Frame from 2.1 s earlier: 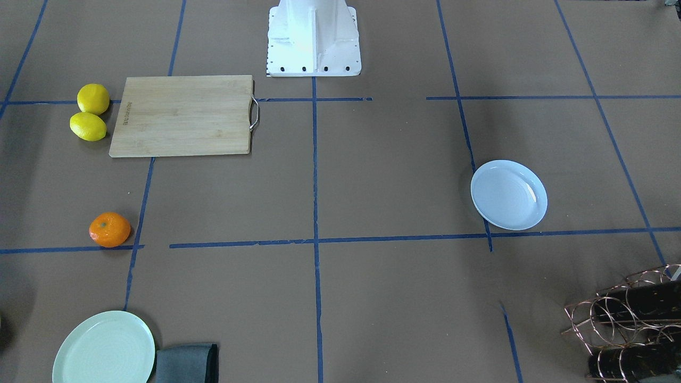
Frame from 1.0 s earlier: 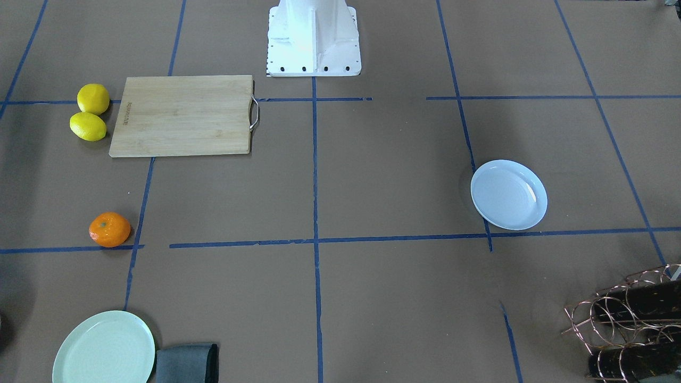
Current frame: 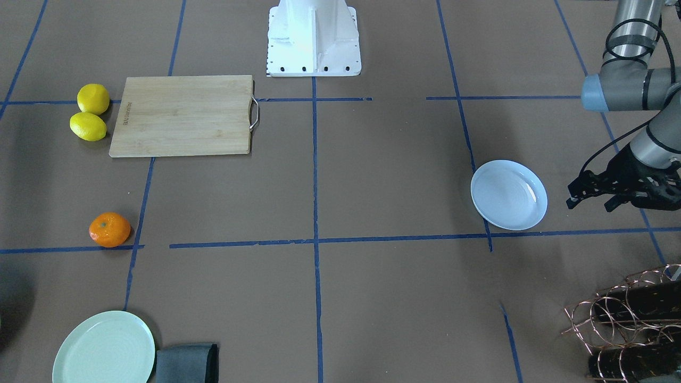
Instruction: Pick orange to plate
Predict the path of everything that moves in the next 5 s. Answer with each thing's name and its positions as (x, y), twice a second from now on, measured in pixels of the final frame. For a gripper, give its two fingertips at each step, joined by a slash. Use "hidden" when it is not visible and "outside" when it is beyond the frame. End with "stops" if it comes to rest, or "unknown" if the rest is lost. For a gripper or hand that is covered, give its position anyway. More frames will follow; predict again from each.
pale blue plate: (509, 195) (509, 195) (509, 195) (508, 195) (506, 195) (506, 195) (505, 194) (498, 191) (495, 189) (448, 200) (389, 212)
robot's left gripper: (605, 209)/(569, 206) (573, 207)/(542, 204) (557, 204)/(534, 202) (547, 204)/(540, 203) (548, 204)/(540, 203) (547, 204)/(540, 203) (543, 203)/(535, 202) (537, 200)/(534, 200) (537, 190)/(536, 190) (509, 201)/(508, 201) (407, 198)/(406, 198)
robot's right gripper: outside outside outside outside outside outside outside outside outside outside (71, 225)/(26, 223)

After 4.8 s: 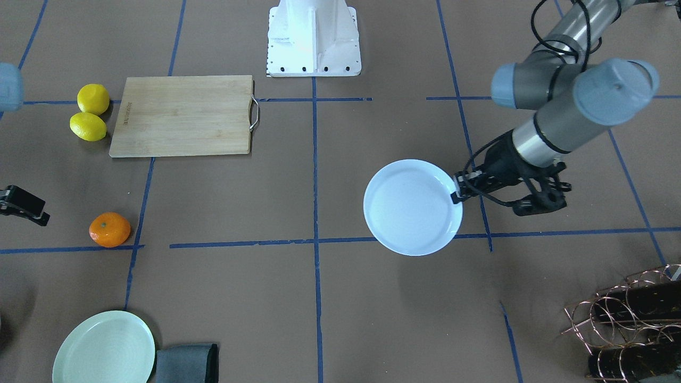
pale blue plate: (413, 207) (365, 216) (318, 225) stops
orange: (110, 230) (110, 230) (110, 230) (110, 230) (110, 230) (110, 230) (109, 230) (107, 231) (110, 234) (154, 233) (263, 225)
robot's left gripper: (462, 200)/(461, 200) (369, 204)/(368, 205) (352, 212)/(351, 212) (389, 208)/(368, 208) (416, 205)/(379, 201) (420, 206)/(383, 202) (423, 207)/(386, 203) (426, 207)/(388, 203) (431, 206)/(394, 202) (494, 210)/(453, 201) (604, 222)/(551, 207)
robot's right gripper: (43, 221)/outside (79, 226)/(33, 225) (81, 227)/(35, 225) (85, 228)/(40, 225) (108, 232)/(65, 231) (126, 229)/(83, 230) (130, 228)/(88, 228) (129, 233)/(90, 234) (126, 237)/(92, 238) (189, 236)/(156, 235) (292, 229)/(260, 227)

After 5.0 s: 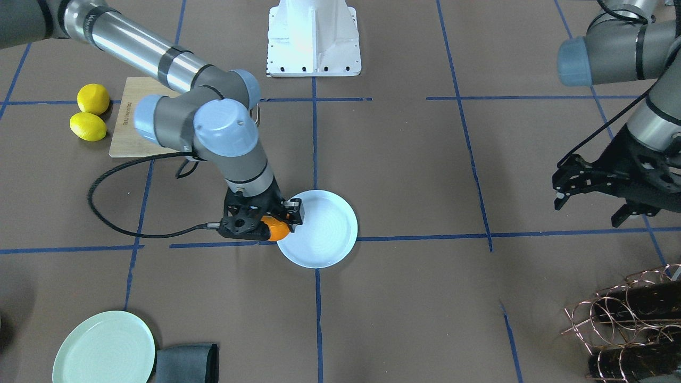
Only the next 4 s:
orange: (273, 224) (302, 228) (323, 231) stops
robot's left gripper: (613, 222)/(560, 206) (653, 220)/(598, 203) (666, 211)/(613, 196) outside/(653, 199) outside/(678, 189) outside outside outside outside
robot's right gripper: (299, 229)/(267, 227) (336, 227)/(303, 225) (329, 233)/(288, 229) (199, 241)/(151, 244) outside outside outside outside outside

